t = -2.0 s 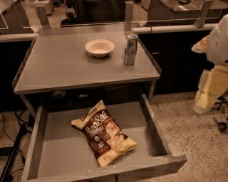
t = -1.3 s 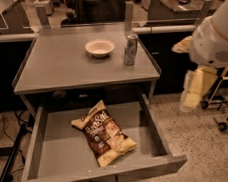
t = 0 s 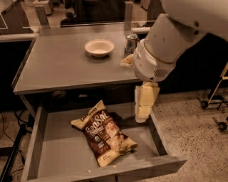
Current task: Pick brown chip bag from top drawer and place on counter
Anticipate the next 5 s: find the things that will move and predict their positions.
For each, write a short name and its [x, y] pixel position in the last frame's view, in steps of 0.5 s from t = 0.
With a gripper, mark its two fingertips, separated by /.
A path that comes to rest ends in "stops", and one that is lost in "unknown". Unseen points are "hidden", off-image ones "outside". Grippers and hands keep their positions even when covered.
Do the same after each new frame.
robot gripper: [140, 121]/[121, 64] [128, 124]/[112, 69] [115, 132]/[101, 79] [112, 136]/[96, 87] [113, 139]/[95, 93] [114, 143]/[97, 101] [112, 146]/[96, 106] [110, 147]/[94, 109] [107, 146]/[93, 113] [105, 144]/[93, 117] [103, 143]/[92, 122]

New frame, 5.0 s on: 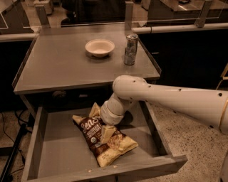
brown chip bag: [103, 135] [104, 135] [105, 134] [106, 130] [106, 128] [105, 127] [102, 127] [99, 128] [100, 124] [102, 119] [101, 108]
robot gripper: [103, 143]/[92, 122] [102, 141]/[94, 124] [102, 138]/[96, 124] [104, 132]/[98, 120] [104, 129]/[98, 117] [103, 127]/[96, 115] [100, 127]/[93, 114] [98, 127]/[90, 114] [99, 122]/[91, 109] [100, 117]/[92, 104] [100, 106]/[92, 93]

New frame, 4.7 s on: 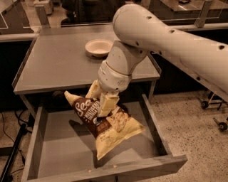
brown chip bag: [102, 118] [101, 103] [99, 92] [96, 83] [90, 73] [83, 62] [75, 55] [69, 52] [69, 50] [68, 49] [66, 50]
robot gripper: [100, 116]/[93, 103] [99, 101]/[91, 88] [98, 90]/[90, 77] [95, 81]/[87, 68] [89, 70]/[82, 57] [83, 60]/[75, 47] [75, 53]/[68, 41] [70, 50]/[63, 38] [69, 49]/[62, 37] [69, 47]/[61, 36] [66, 48]/[59, 38]

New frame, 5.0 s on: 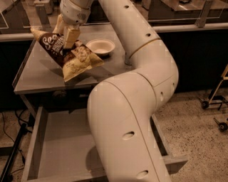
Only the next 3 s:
brown chip bag: [66, 50] [64, 52] [62, 55] [61, 57] [59, 60] [59, 61] [59, 62]
robot gripper: [66, 48]/[59, 38] [65, 50]/[57, 40] [63, 53]/[55, 42] [60, 55]/[53, 45] [58, 58]/[50, 48] [59, 59]/[49, 47] [61, 63]/[46, 43]

